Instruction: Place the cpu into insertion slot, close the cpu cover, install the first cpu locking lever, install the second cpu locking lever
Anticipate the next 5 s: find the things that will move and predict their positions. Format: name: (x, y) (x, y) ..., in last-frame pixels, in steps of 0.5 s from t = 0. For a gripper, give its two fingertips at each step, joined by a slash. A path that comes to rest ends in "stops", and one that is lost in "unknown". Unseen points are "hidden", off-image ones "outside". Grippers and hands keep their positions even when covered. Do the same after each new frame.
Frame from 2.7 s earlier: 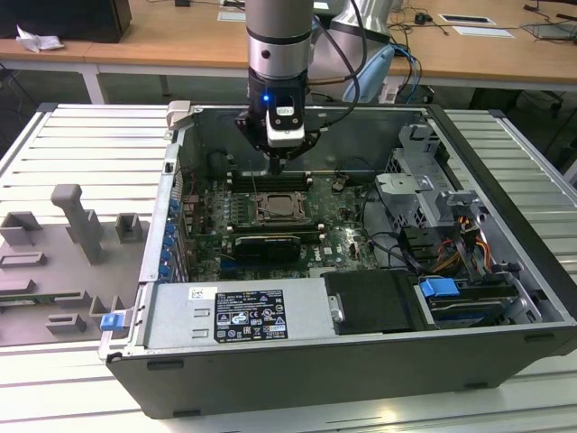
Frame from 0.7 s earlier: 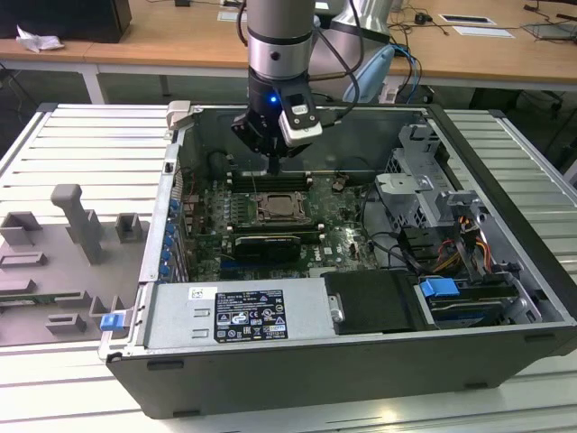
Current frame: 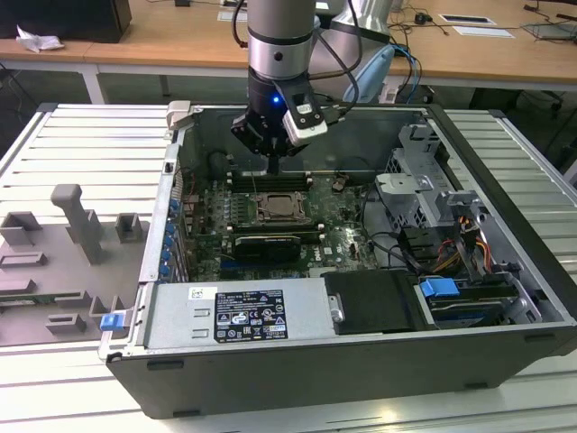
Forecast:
gripper: (273, 175)/(273, 175) (273, 175)/(273, 175) (273, 175)/(272, 175) (272, 175)/(272, 175) (272, 175)/(271, 175) (271, 175)/(271, 175) (270, 175)/(269, 175) (267, 175)/(266, 175) (264, 176)/(264, 176) (262, 176)/(262, 176) (257, 176)/(257, 176)

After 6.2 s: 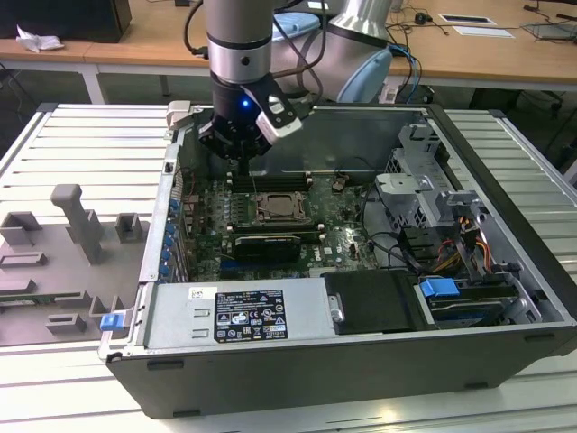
metal CPU locking lever: (253, 178) (259, 180) (265, 182) (270, 184) (275, 186) stops
gripper: (244, 177)/(243, 177) (244, 175)/(244, 175) (244, 173)/(244, 173) (252, 174)/(252, 174) (269, 175)/(269, 175) (270, 175)/(270, 175) (271, 179)/(271, 179) (273, 181)/(272, 181) (278, 183)/(277, 183) (281, 184)/(281, 184) (283, 185)/(283, 185)

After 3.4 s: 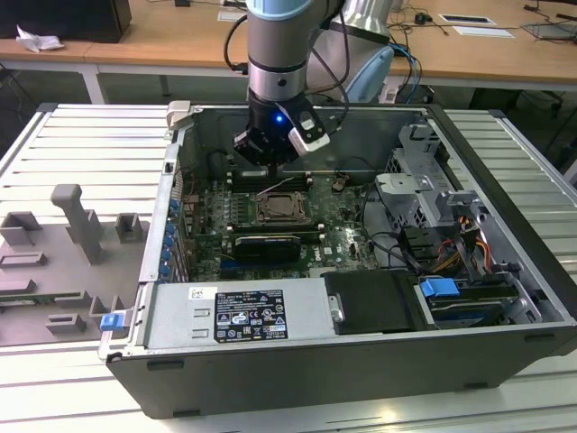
gripper: (272, 181)/(272, 181) (277, 183)/(277, 183) (280, 184)/(280, 184) (283, 185)/(283, 185) (285, 186)/(285, 186) (287, 187)/(286, 187) stops

